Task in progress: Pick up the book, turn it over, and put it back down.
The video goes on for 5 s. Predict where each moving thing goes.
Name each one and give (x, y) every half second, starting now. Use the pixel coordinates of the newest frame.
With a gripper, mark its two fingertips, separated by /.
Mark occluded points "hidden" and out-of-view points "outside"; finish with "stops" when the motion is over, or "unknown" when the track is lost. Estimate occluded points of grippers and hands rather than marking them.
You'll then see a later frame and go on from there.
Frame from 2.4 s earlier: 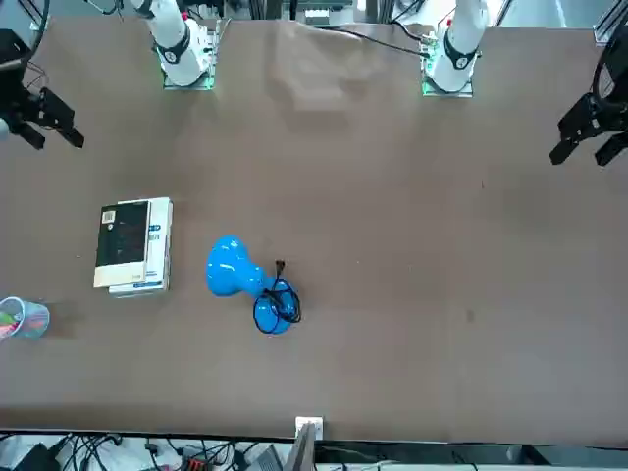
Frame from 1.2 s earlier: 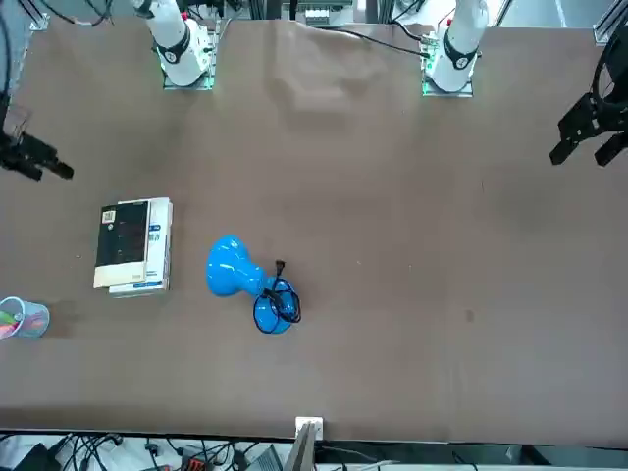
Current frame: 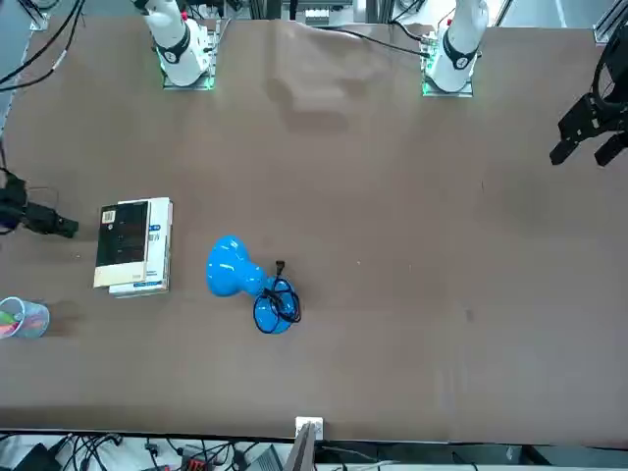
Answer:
black book with cream band: (123, 243) (123, 243) (123, 243) (123, 243) (123, 243) (123, 243) (126, 243) (113, 242) (76, 234) (50, 229) (61, 228)
left gripper: (77, 227)/(72, 235) (92, 236)/(91, 243) (97, 239)/(97, 246) (100, 242)/(99, 249) (101, 245)/(100, 251) (104, 246)/(103, 251) (109, 247)/(107, 251) (92, 243)/(91, 247) (55, 235)/(54, 239) (37, 233)/(36, 237) (54, 230)/(52, 234)

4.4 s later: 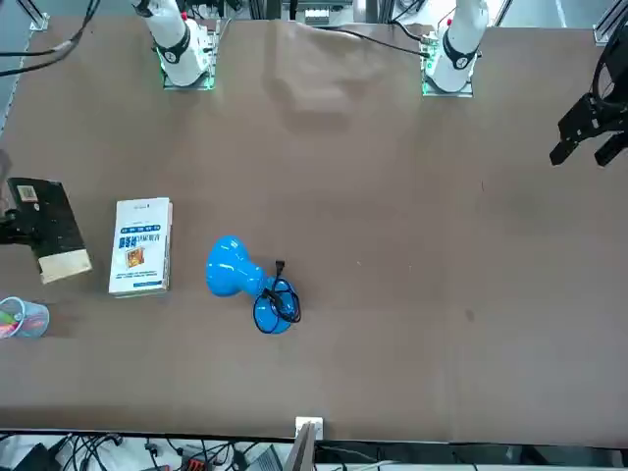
black book with cream band: (49, 230) (53, 229) (87, 226) (121, 223) (130, 228) (132, 235) (132, 237) (132, 239) stops
left gripper: (35, 234)/(34, 237) (43, 232)/(41, 235) (85, 227)/(85, 230) (127, 222)/(129, 225) (138, 227)/(140, 231) (142, 233)/(144, 236) (142, 234)/(144, 238) (141, 236)/(144, 240) (141, 238)/(143, 242) stops

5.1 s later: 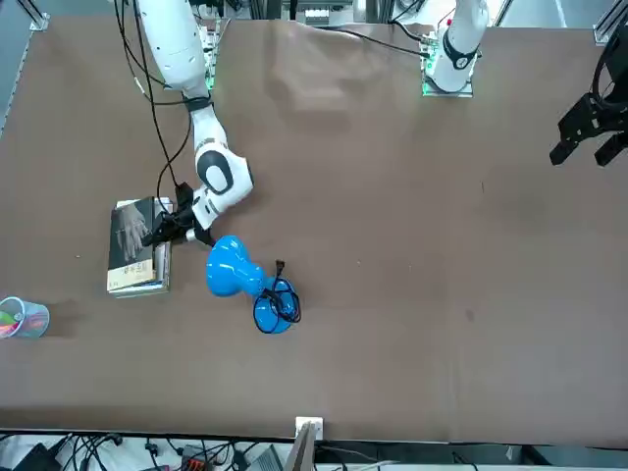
left gripper: (142, 241)/(145, 245) (138, 238)/(155, 249) (137, 240)/(156, 251) (135, 242)/(158, 254) (136, 245)/(162, 255) (134, 244)/(161, 253) (134, 246)/(163, 253) (130, 246)/(160, 254) (133, 248)/(163, 256) stops

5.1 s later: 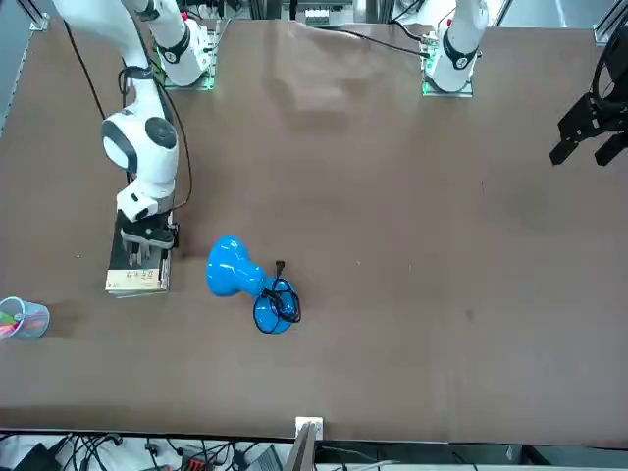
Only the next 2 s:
left gripper: (134, 252)/(165, 258) (132, 239)/(164, 244) (95, 216)/(132, 219) (87, 191)/(94, 195) (87, 165)/(54, 172)

